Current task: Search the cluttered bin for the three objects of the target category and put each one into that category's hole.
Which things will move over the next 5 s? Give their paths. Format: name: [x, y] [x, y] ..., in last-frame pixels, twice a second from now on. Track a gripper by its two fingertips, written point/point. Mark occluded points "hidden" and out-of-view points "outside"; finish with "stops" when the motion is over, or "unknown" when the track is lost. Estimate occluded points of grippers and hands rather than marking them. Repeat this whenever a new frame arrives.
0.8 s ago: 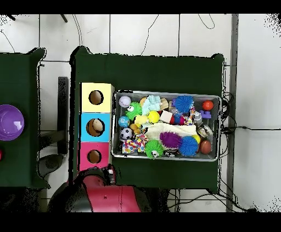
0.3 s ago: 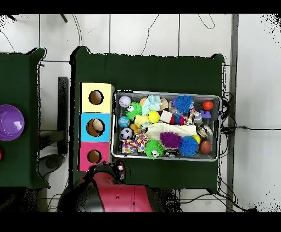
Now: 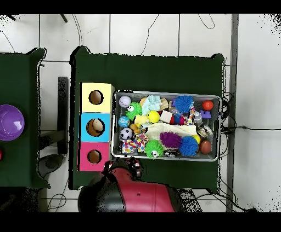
purple plastic bowl: [6, 123] [6, 123] [6, 123] [10, 124] [12, 125] stops
gripper: [124, 158]/[135, 157] [153, 154]/[164, 155] [183, 158]/[195, 160] [195, 161]/[208, 161] [198, 151]/[212, 149] [206, 143]/[221, 139] [207, 139]/[223, 134] [203, 137]/[218, 133] [197, 137]/[212, 132] [197, 136]/[210, 132] [191, 137]/[204, 133]

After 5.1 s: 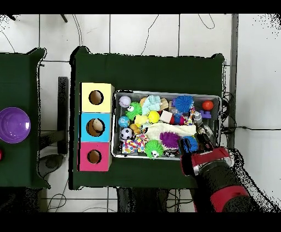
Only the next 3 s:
gripper: [189, 138]/[202, 134] [185, 139]/[198, 135] [183, 140]/[195, 136] [182, 142]/[194, 139] [181, 145]/[193, 143] [180, 151]/[191, 150] [170, 159]/[180, 158]

